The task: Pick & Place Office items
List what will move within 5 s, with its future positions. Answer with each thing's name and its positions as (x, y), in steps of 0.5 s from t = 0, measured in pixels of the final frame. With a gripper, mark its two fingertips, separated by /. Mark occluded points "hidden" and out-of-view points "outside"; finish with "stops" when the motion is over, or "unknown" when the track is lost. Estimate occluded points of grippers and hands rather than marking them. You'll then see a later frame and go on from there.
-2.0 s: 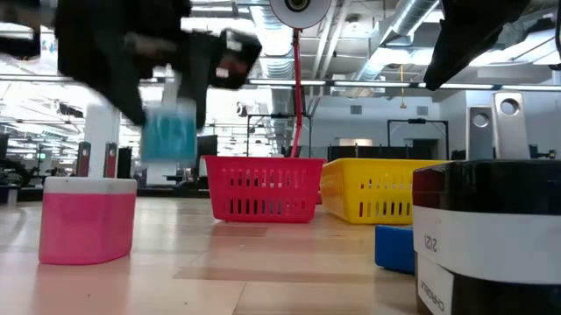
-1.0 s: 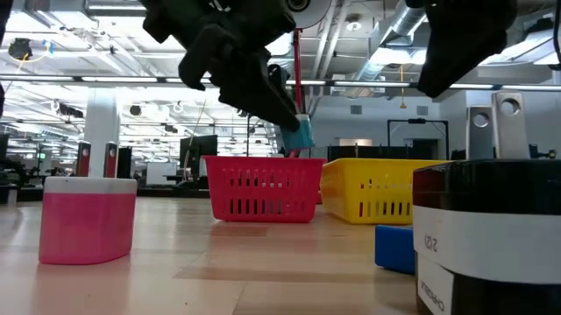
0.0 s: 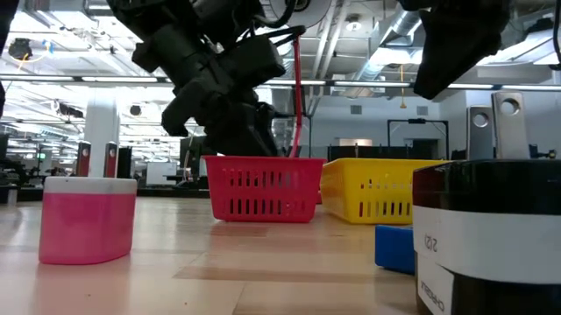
pink USB charger: (88, 219) (88, 219) (88, 219) (88, 219) (88, 219) (88, 219) (93, 218) (102, 215) (111, 213) (187, 146) (245, 122)
robot's left gripper: (285, 170)/(278, 173) (287, 172)/(278, 176) (288, 140)/(279, 140) (242, 85)/(197, 62) (202, 81)/(76, 20) (175, 169)/(59, 165) (163, 194)/(57, 201) (152, 196)/(71, 201) (139, 197)/(93, 200) (182, 110)/(147, 97) (253, 120)/(245, 114)

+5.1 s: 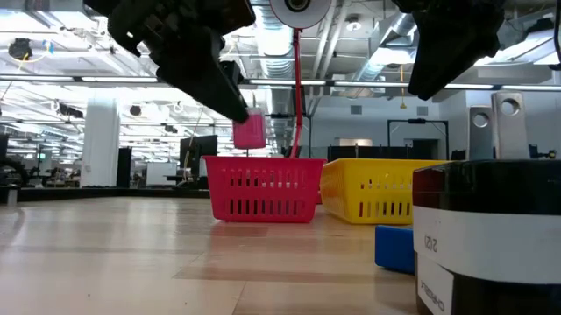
robot's left gripper: (251, 124)/(244, 119) (256, 129)/(251, 127) (255, 168)/(249, 170) (256, 170)/(249, 172) (254, 169)/(247, 171) (261, 114)/(252, 109) (264, 106)/(251, 98) (253, 80)/(241, 66) (252, 70)/(242, 54) (263, 45)/(256, 22) (265, 41)/(259, 15)
robot's right gripper: (412, 94)/(421, 99) (411, 94)/(420, 99) (411, 94)/(420, 99) (411, 94)/(420, 99) (413, 94)/(421, 99) (446, 87)/(451, 100) outside outside outside outside outside

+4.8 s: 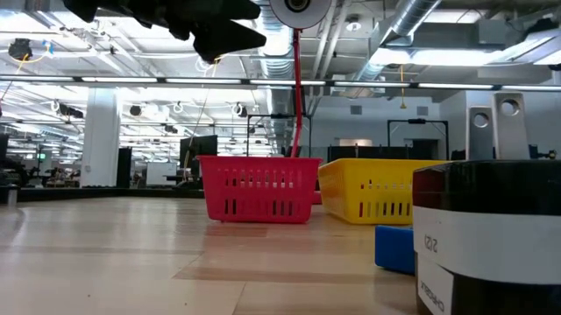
purple USB charger: hidden hidden (465, 112) (364, 69) (264, 27) (221, 13) (224, 16) (230, 17) (234, 13) stops
robot's left gripper: (265, 40)/(259, 15) (264, 42)/(258, 16) (263, 43)/(254, 23) (243, 69)/(218, 64) (243, 16)/outside (247, 8)/outside (255, 12)/outside (245, 10)/(217, 2) (246, 15)/(216, 7) (244, 15)/(220, 9) (243, 18)/(218, 13)
robot's right gripper: outside outside (473, 136)/(470, 136) (273, 3)/(275, 33) outside/(229, 30) outside/(218, 23) outside/(222, 31) outside/(226, 28) outside/(230, 23) outside/(230, 24) outside/(233, 50)

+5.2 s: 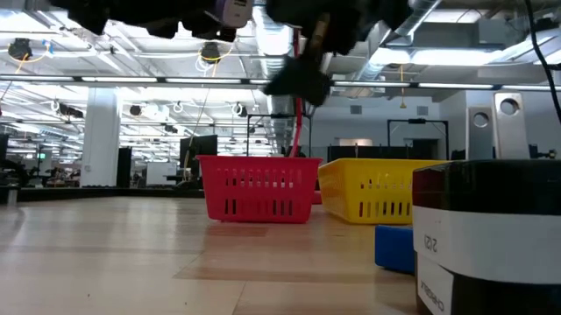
purple USB charger: (231, 9) (275, 76) (294, 136) (289, 153) (286, 163) hidden hidden hidden hidden hidden hidden
robot's left gripper: (238, 11)/(214, 3) (278, 80)/(271, 77) (293, 139)/(288, 139) (292, 164)/(287, 165) (287, 175)/(282, 177) (282, 182)/(276, 184) (283, 182)/(276, 184) (286, 137)/(279, 136) (258, 66)/(245, 51) (236, 21)/outside (236, 23)/(217, 2)
robot's right gripper: (276, 17)/(266, 87) (377, 17)/(359, 74) (393, 22)/(377, 73) (390, 40)/(376, 87) (390, 41)/(376, 87) (390, 40)/(376, 87) (391, 42)/(376, 88) (392, 45)/(377, 90) outside/(395, 42) (474, 30)/(431, 120) (476, 128)/(437, 191)

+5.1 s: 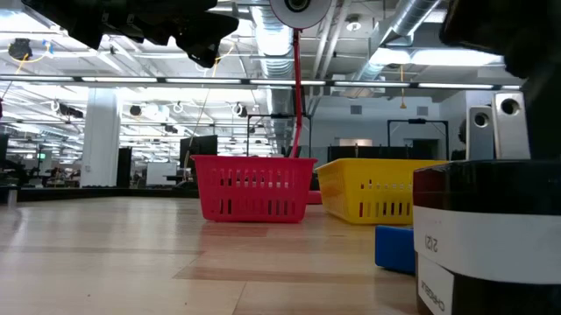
blue rectangular eraser: (412, 250) (412, 250) (412, 250) (412, 250) (412, 250) (412, 250) (412, 250) (382, 195) (353, 139) (323, 83) (294, 84)
yellow plastic basket: (384, 190) (384, 190) (384, 190) (379, 180) (379, 185) (381, 190) stops
robot's left gripper: (236, 23)/(217, 2) (236, 23)/(217, 3) (236, 24)/(218, 3) (240, 22)/(223, 0) (240, 22)/(223, 0) (240, 22)/(223, 0) (240, 22)/(222, 0) (239, 22)/(222, 0) (240, 17)/outside (253, 42)/(251, 22) (261, 91)/(267, 61)
robot's right gripper: (501, 156)/(448, 207) (550, 223)/(455, 224) (539, 263)/(430, 226) (515, 260)/(407, 236) (520, 246)/(408, 227) (503, 209)/(392, 208) (511, 275)/(394, 250) (479, 268)/(426, 256) (401, 94)/(388, 100) (334, 89)/(341, 86) (313, 88)/(320, 85)

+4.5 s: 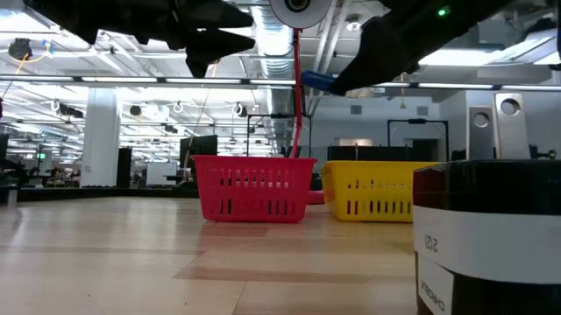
blue rectangular eraser: (323, 83) (294, 84) (272, 83) (265, 83) (263, 88) (262, 89) (260, 89) (258, 84) (256, 80) (256, 81) (271, 88)
robot's left gripper: (253, 42)/(251, 22) (261, 91)/(267, 61) (262, 93)/(267, 62) (261, 93)/(264, 74) (262, 87)/(263, 81) (262, 83)/(261, 78) (254, 98)/(253, 95) (249, 94)/(247, 89) (250, 82)/(248, 76) (251, 82)/(248, 76) (251, 82)/(245, 69)
robot's right gripper: (334, 89)/(341, 86) (313, 88)/(320, 85) (272, 92)/(280, 86) (277, 91)/(285, 84) (277, 90)/(286, 83) (288, 58)/(302, 64) (295, 45)/(311, 69) (263, 81)/(277, 100) (253, 72)/(269, 96) (259, 82)/(264, 88) (262, 82)/(264, 86)

